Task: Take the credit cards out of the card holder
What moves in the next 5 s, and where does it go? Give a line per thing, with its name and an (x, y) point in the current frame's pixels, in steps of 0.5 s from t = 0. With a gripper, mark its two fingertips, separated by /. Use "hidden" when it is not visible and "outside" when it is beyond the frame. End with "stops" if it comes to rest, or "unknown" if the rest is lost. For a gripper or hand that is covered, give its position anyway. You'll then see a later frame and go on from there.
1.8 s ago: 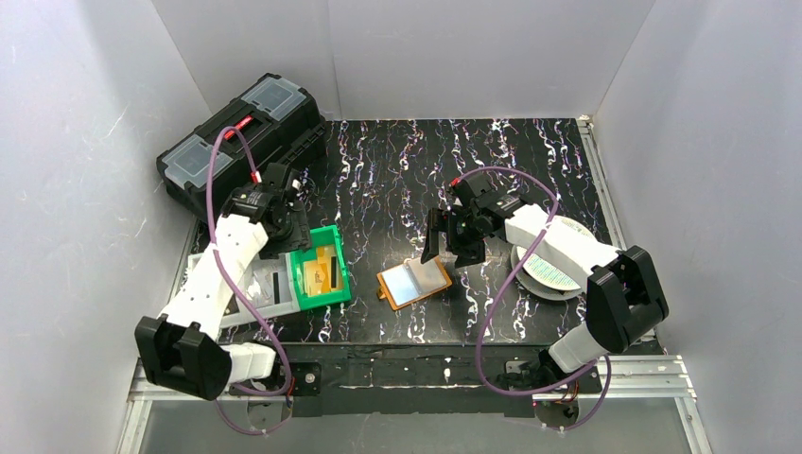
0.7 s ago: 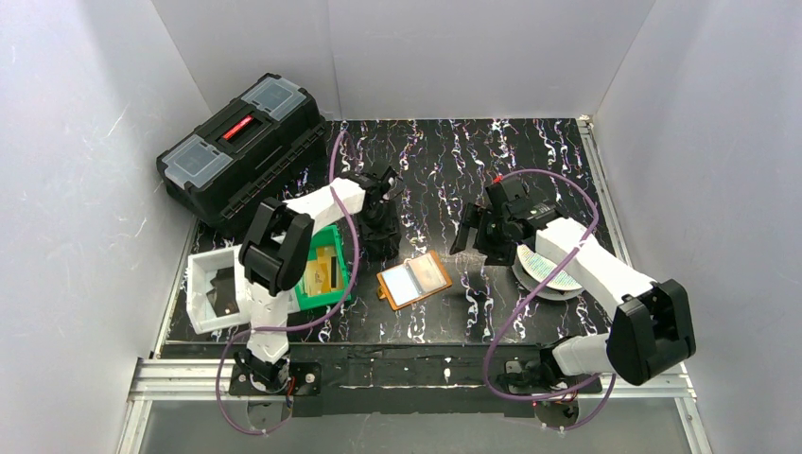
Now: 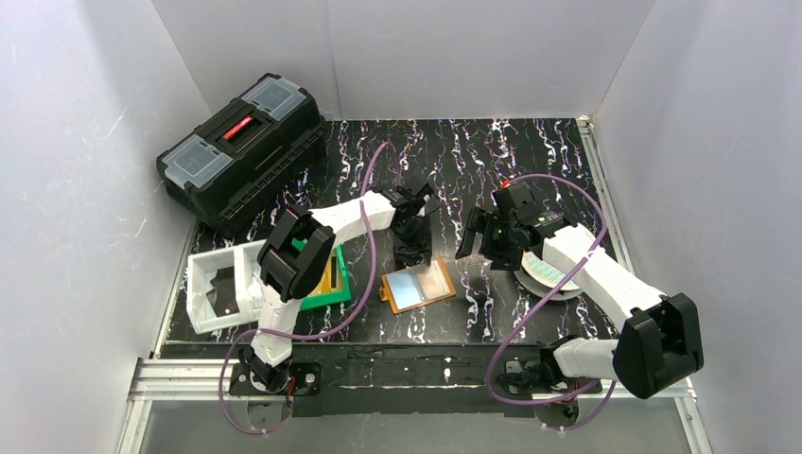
robot's left gripper: (416, 262)/(429, 262) (426, 271)/(440, 271) (412, 255)/(432, 258) (426, 290)/(445, 300) (427, 296)/(444, 308) (431, 301)/(438, 305) (431, 300)/(431, 300) (431, 301)/(431, 301) (431, 301)/(431, 301) (432, 301)/(432, 301) (426, 298)/(431, 298)
robot's right gripper: (458, 255)/(490, 266) (459, 259)/(492, 270) (462, 263)/(494, 275) (475, 265)/(503, 283) (474, 265)/(502, 284) (474, 265)/(502, 284) (465, 267)/(492, 284) (443, 286)/(454, 294) (438, 292)/(448, 299) (438, 297)/(441, 299) (445, 295)/(445, 295)

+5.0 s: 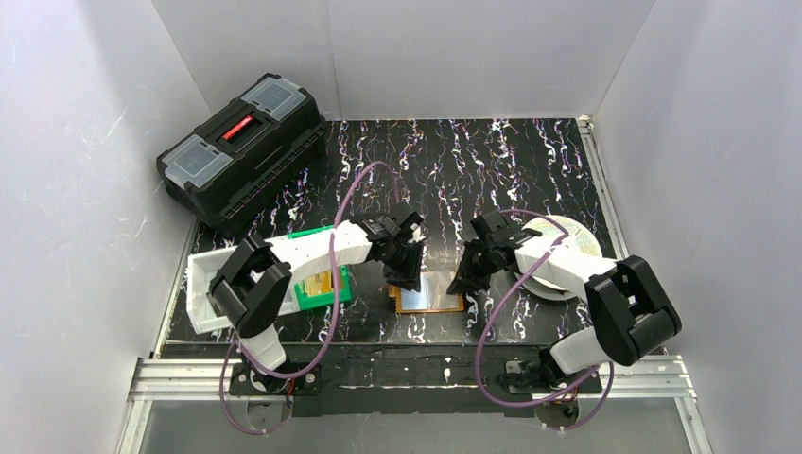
robot's left gripper: (415, 288)/(420, 288) (399, 291)/(401, 291) (393, 281)/(396, 282) (388, 282)/(390, 282) (389, 278)/(392, 278) (404, 271)/(407, 271) (427, 277)/(432, 277) (434, 277)/(440, 276) (431, 281)/(437, 280) stops
robot's right gripper: (449, 291)/(449, 291) (432, 279)/(441, 283) (410, 274)/(426, 281) (403, 276)/(420, 284) (406, 267)/(424, 276) (424, 249)/(442, 258) (450, 273)/(458, 275) (454, 280)/(456, 281) (455, 283)/(456, 284) (451, 286)/(452, 287) (448, 290)/(449, 290)

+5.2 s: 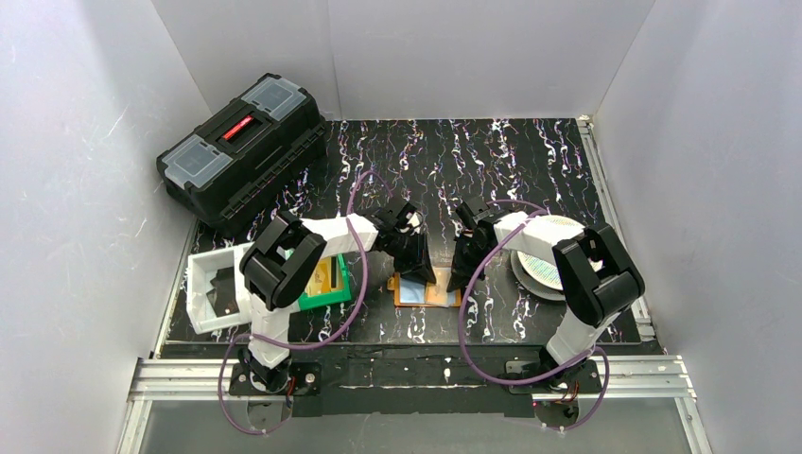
orange credit card: (437, 287) (436, 290) (435, 292) (431, 292) (423, 293) (411, 290) (390, 275) (348, 262) (325, 276) stops
robot's left gripper: (431, 282)/(436, 281) (426, 290)/(430, 289) (428, 293)/(428, 293) (421, 291)/(421, 291) (412, 292)/(412, 292) (401, 287)/(401, 287) (381, 265)/(381, 265) (321, 258)/(321, 258) (308, 265)/(318, 265) (332, 257)/(347, 258) (400, 291)/(400, 291)

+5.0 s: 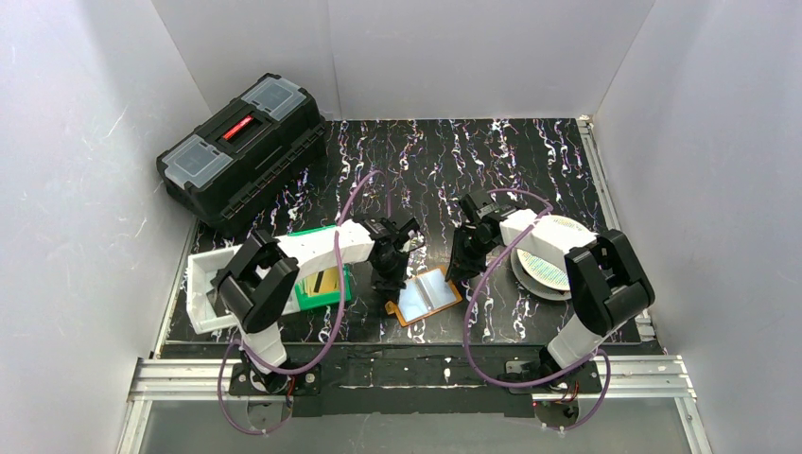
robot's left gripper: (399, 301)/(399, 301) (398, 305)/(398, 305) (403, 299)/(403, 299) (407, 294)/(407, 294) (406, 294)/(406, 294) (405, 294)/(405, 294) (405, 290)/(405, 290) (399, 287)/(399, 287) (400, 283)/(402, 283) stops
robot's right gripper: (446, 279)/(453, 281) (443, 286)/(454, 289) (443, 289)/(450, 291) (436, 289)/(446, 293) (430, 289)/(444, 294) (424, 287)/(442, 294) (420, 282)/(430, 286) (418, 287)/(426, 291) (414, 286)/(430, 292) (411, 286)/(434, 294) (412, 289)/(438, 298)

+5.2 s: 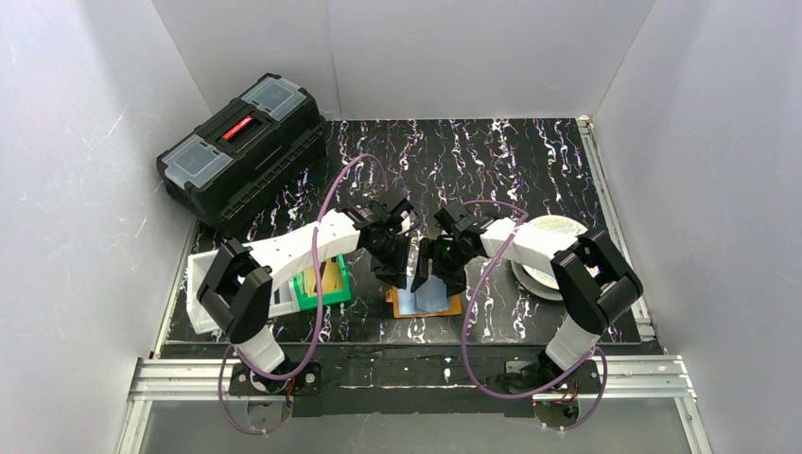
robot's right gripper: (412, 289)/(437, 298) (411, 287)/(442, 297) (429, 276)/(455, 285) (425, 287)/(433, 291) (422, 295)/(430, 299) (419, 295)/(428, 301) (425, 295)/(429, 299) stops

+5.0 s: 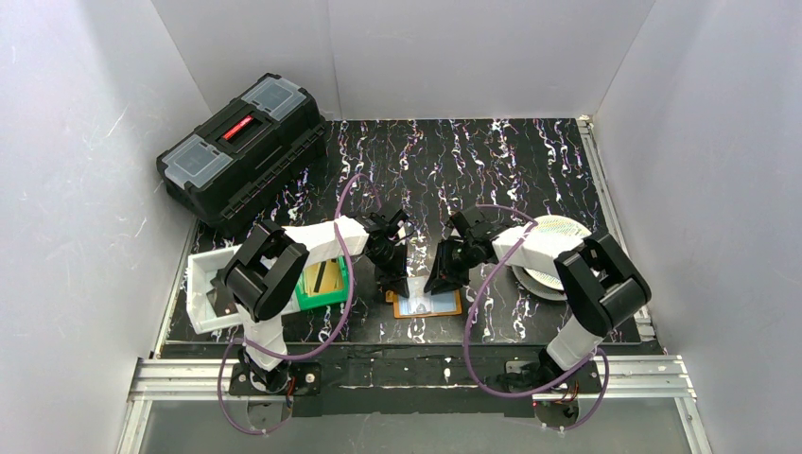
white credit card with dark stripe: (419, 296) (419, 296) (421, 296) (424, 295) (427, 293) (436, 294) (442, 295) (440, 294) (437, 293) (433, 293) (428, 292)
robot's left gripper: (408, 294)/(408, 294) (408, 294)/(408, 294) (401, 293)/(401, 293) (405, 291)/(406, 291) (413, 292)/(414, 292) (427, 288)/(428, 288) (435, 291)/(436, 291) (427, 291)/(429, 291) stops
robot's right gripper: (425, 289)/(431, 292) (430, 295)/(431, 295) (431, 296)/(431, 296) (431, 296)/(431, 296) (430, 296)/(431, 296) (431, 274)/(441, 277) (447, 281)/(462, 289) (451, 289)/(455, 291) (450, 293)/(451, 294) stops

